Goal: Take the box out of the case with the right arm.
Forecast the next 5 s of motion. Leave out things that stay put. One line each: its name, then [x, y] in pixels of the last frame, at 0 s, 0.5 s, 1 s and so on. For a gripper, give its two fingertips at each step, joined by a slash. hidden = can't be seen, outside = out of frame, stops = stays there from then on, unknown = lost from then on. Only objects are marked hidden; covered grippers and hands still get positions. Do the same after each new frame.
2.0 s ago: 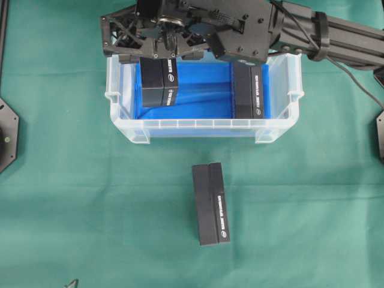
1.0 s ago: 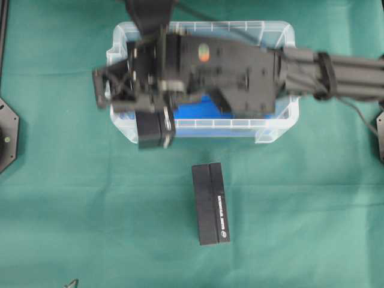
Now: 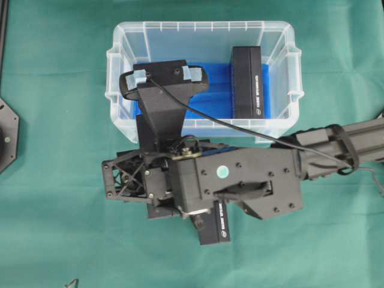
black RealSense box: [160, 167] [161, 187] [159, 202] stops
robot's right gripper: [139, 164]/[179, 162] [142, 182]/[178, 181] [143, 199]/[174, 200] [144, 201]/[175, 203] [139, 201]/[180, 202] [139, 195]/[181, 196] [136, 183]/[182, 184] [164, 182]/[208, 182] [233, 184]/[279, 185] [314, 186]/[359, 188] [333, 185]/[378, 188]

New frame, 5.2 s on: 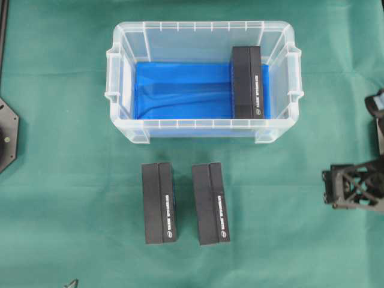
robot's right gripper: [331, 179]/[375, 182] [332, 119]/[376, 121] [338, 67]/[382, 68] [338, 67]/[382, 68] [332, 67]/[375, 69] [277, 66]/[320, 65] [239, 69]/[282, 66] [236, 69]/[278, 66] [233, 70]/[276, 67] [231, 71]/[273, 68] [230, 72]/[272, 68]

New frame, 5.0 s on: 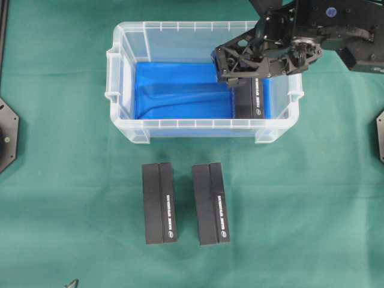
black RealSense box: [247, 84] [247, 84] [247, 84] [247, 84] [247, 84] [247, 84] [247, 84] [247, 84] [248, 84] [248, 85] [249, 69]
robot's right gripper: [230, 72]/[272, 68] [230, 72]/[272, 68] [230, 72]/[272, 68] [230, 72]/[272, 68] [228, 74]/[270, 70] [231, 77]/[271, 74] [228, 86]/[267, 83] [227, 85]/[265, 84] [233, 85]/[262, 85] [234, 84]/[263, 84] [234, 62]/[267, 62]

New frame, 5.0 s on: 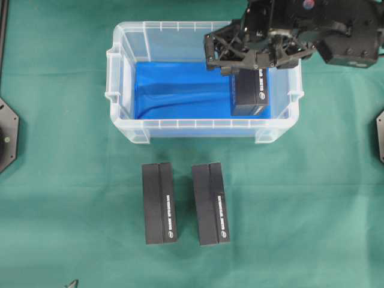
black RealSense box: [249, 68] [256, 61] [260, 60] [260, 60] [260, 60] [263, 80] [268, 105] [273, 136] [278, 171] [271, 194] [264, 201]
robot's right gripper: [234, 61]/[267, 61] [241, 52]/[278, 52] [243, 50]/[281, 50] [243, 50]/[281, 50] [243, 50]/[281, 49] [243, 51]/[281, 50] [249, 87]/[288, 83] [255, 145]/[295, 139] [264, 171]/[304, 165] [256, 190]/[292, 187] [251, 196]/[282, 194]

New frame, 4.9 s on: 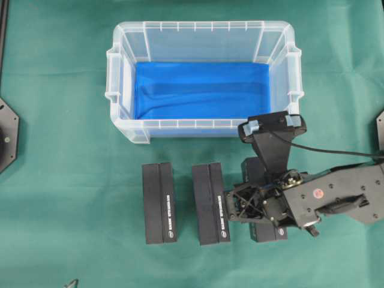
robot's right gripper: [252, 195]/[283, 193] [251, 200]/[281, 199] [246, 201]/[288, 200] [247, 200]/[288, 200] [254, 189]/[300, 189] [256, 181]/[304, 180] [304, 171]/[353, 172] [341, 169]/outside [337, 106]/outside [341, 66]/outside [340, 66]/outside

